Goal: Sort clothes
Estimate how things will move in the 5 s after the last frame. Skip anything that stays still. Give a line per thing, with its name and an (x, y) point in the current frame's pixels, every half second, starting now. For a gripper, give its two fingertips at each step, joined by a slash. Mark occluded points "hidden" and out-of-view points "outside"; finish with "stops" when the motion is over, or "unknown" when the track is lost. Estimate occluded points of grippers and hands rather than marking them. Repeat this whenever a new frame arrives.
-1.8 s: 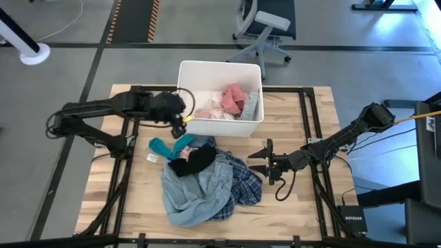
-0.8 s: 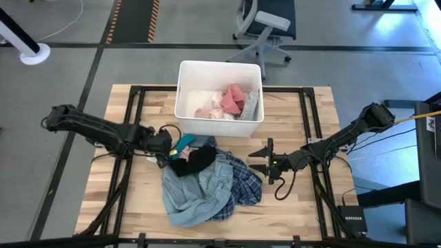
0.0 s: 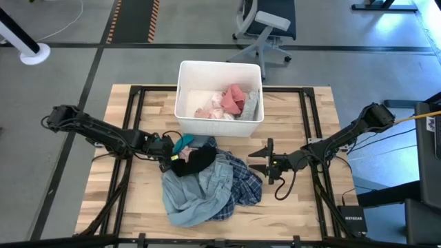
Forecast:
teal sock with tag: (163, 149) (175, 144) (185, 136) (191, 107) (193, 96) (197, 109) (197, 116) stops
robot's left gripper: (169, 153)/(170, 155) (174, 147)/(174, 148) (184, 127)/(184, 128) (191, 98)/(191, 98) (190, 88)/(190, 88) (189, 96)/(192, 101) (173, 113)/(177, 119) (173, 123)/(175, 129) (173, 147)/(174, 153) (178, 152)/(177, 159) (181, 150)/(181, 157)

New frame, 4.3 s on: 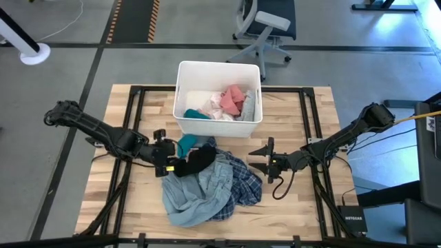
teal sock: (185, 145) (186, 144) (186, 144) (187, 143) (194, 141) (203, 118) (201, 94) (201, 116) stops
robot's left gripper: (176, 151)/(176, 157) (179, 153)/(178, 159) (184, 150)/(184, 156) (184, 152)/(184, 154) (192, 140)/(192, 140) (195, 104)/(195, 105) (191, 87)/(193, 89) (188, 89)/(194, 97) (190, 116)/(192, 127) (184, 141)/(185, 151) (184, 159)/(185, 168)

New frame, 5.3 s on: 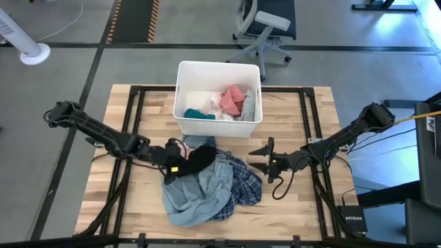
black sock: (194, 161) (195, 161) (199, 159) (203, 158) (207, 151) (203, 122) (199, 96) (198, 88) (198, 102) (197, 106) (196, 107)
robot's left gripper: (188, 162)/(188, 170) (194, 163)/(194, 171) (200, 164)/(200, 170) (205, 165)/(205, 165) (205, 141)/(205, 141) (200, 104)/(200, 104) (189, 68)/(190, 68) (195, 72)/(195, 73) (195, 80)/(199, 87) (183, 104)/(187, 112) (180, 130)/(182, 139)

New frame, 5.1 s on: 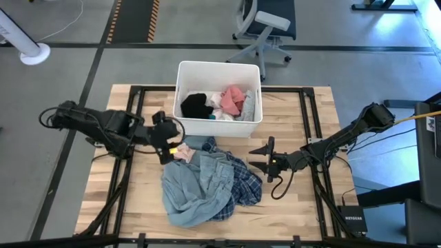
light pink sock: (181, 153) (181, 153) (181, 153) (183, 152) hidden (194, 145) (201, 132) (200, 133) (208, 138) stops
robot's left gripper: (180, 133)/(182, 142) (179, 146)/(180, 154) (185, 153)/(186, 161) (187, 151)/(188, 159) (190, 155)/(190, 156) (199, 149)/(199, 149) (201, 135)/(201, 136) (200, 136)/(200, 139) (209, 141)/(209, 144) stops
robot's right gripper: (249, 162)/(249, 153) (249, 162)/(249, 152) (249, 161)/(249, 151) (249, 161)/(249, 151) (249, 161)/(249, 151) (249, 161)/(249, 151) (249, 161)/(249, 151) (249, 161)/(249, 151) (245, 160)/(246, 149) (220, 162)/(220, 150) (214, 157)/(215, 146)

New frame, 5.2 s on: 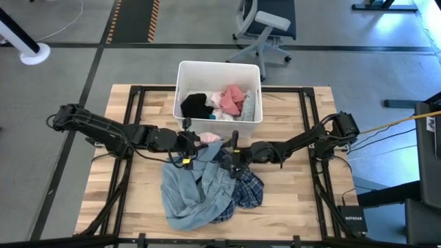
light pink sock: (209, 139) (207, 140) (207, 142) (207, 135) (205, 115) (204, 94) (200, 92) (195, 94) (191, 95) (192, 100) (193, 106)
light blue shirt: (197, 185) (196, 187) (197, 191) (199, 194) (200, 192) (200, 189) stops
robot's left gripper: (210, 140)/(210, 143) (210, 140)/(210, 143) (208, 140)/(209, 144) (208, 134)/(208, 137) (209, 110)/(210, 113) (203, 81)/(205, 84) (201, 85)/(203, 88) (196, 81)/(198, 85) (184, 82)/(192, 91) (185, 93)/(190, 102) (180, 103)/(185, 113)
robot's right gripper: (213, 157)/(213, 146) (203, 162)/(203, 156) (210, 172)/(210, 171) (228, 179)/(228, 178) (237, 173)/(237, 168) stops

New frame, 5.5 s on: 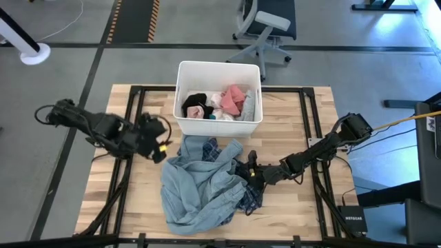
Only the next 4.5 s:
light blue shirt: (201, 188) (202, 189) (208, 192) (213, 195) (214, 196) (201, 192) stops
blue plaid garment: (232, 183) (233, 183) (239, 186) (242, 189) (243, 190) (232, 185) (232, 185) (232, 185) (227, 185) (231, 183)
robot's left gripper: (168, 129)/(173, 140) (181, 158)/(183, 168) (198, 172)/(199, 182) (206, 179)/(205, 189) (205, 178)/(205, 187) (174, 152)/(178, 161) (185, 153)/(189, 163) (193, 162)/(196, 173) (194, 160)/(198, 169) (191, 159)/(194, 169)
robot's right gripper: (238, 175)/(236, 168) (238, 172)/(236, 165) (245, 174)/(242, 166) (226, 170)/(223, 163) (242, 175)/(238, 168) (257, 171)/(253, 164) (258, 190)/(254, 182) (247, 188)/(242, 176) (239, 183)/(236, 177) (247, 180)/(247, 179)

